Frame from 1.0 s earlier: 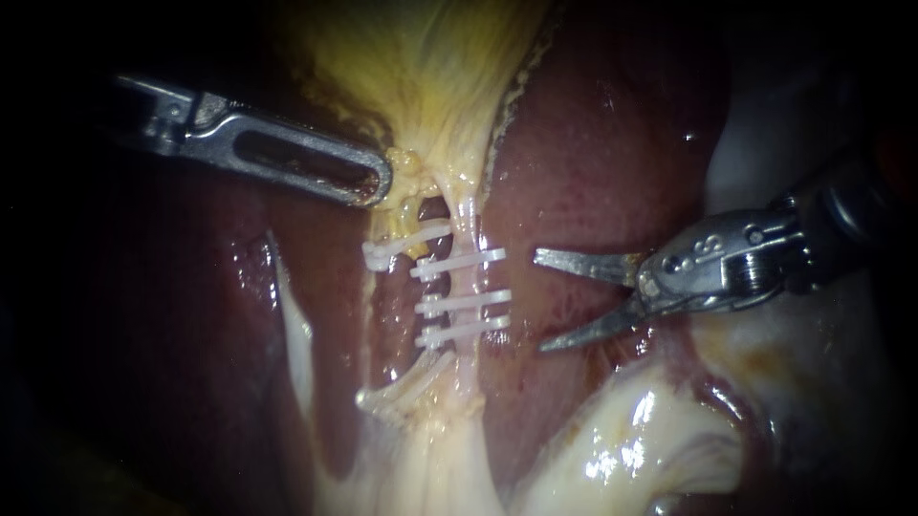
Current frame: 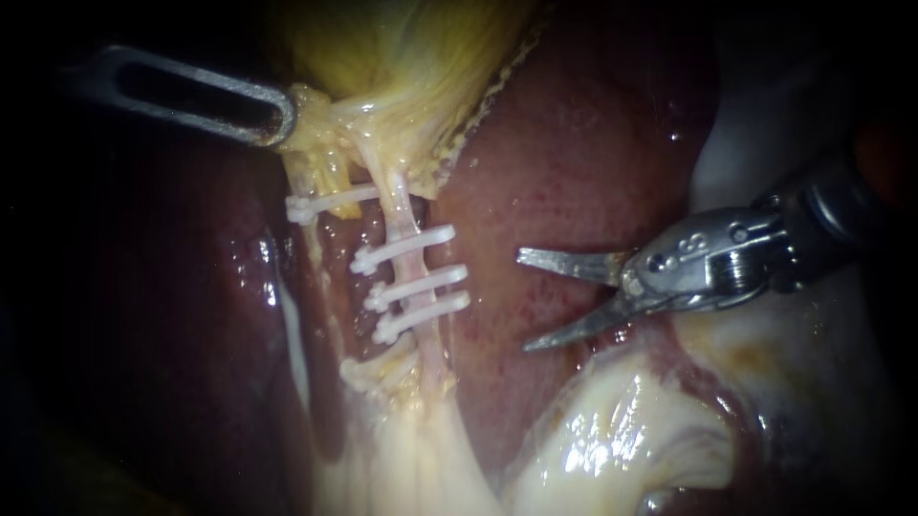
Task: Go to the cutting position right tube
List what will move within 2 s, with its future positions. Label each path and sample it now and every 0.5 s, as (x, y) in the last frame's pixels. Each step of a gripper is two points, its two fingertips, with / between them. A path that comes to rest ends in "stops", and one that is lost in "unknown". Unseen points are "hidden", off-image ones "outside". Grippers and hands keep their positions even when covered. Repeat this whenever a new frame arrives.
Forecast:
left gripper: (296, 116)/(293, 125) (308, 129)/(306, 138) (311, 135)/(308, 143) stops
right gripper: (518, 255)/(524, 347) (466, 248)/(463, 330) (446, 215)/(436, 275) (428, 234)/(410, 290) (410, 252)/(385, 305)

